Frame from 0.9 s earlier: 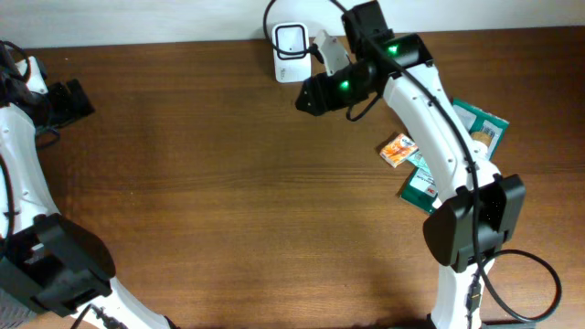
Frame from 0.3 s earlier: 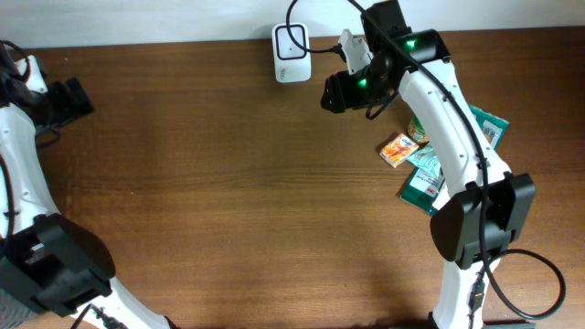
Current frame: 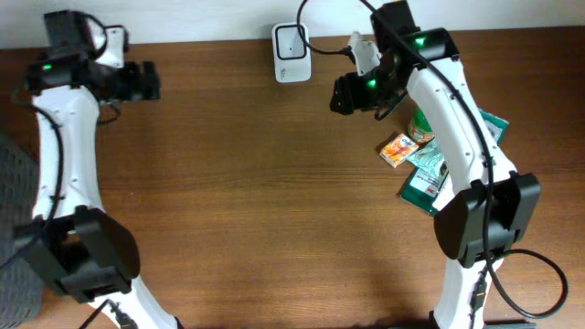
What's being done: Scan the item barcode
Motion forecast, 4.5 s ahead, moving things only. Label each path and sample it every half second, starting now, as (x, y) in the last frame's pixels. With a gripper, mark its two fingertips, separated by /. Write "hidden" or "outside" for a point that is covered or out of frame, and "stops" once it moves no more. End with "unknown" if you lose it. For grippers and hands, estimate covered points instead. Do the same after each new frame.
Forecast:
robot's left gripper: (109, 88)/(154, 83) (131, 85)/(176, 83) (131, 85)/(176, 84) (131, 85)/(176, 83) (131, 85)/(176, 83) (132, 83)/(178, 82) (112, 157)/(171, 156) (138, 209)/(190, 209) stops
robot's right gripper: (331, 106)/(355, 103) (353, 104)/(397, 91) (407, 100)/(467, 79) (399, 198)/(449, 182) (393, 207)/(439, 192) stops

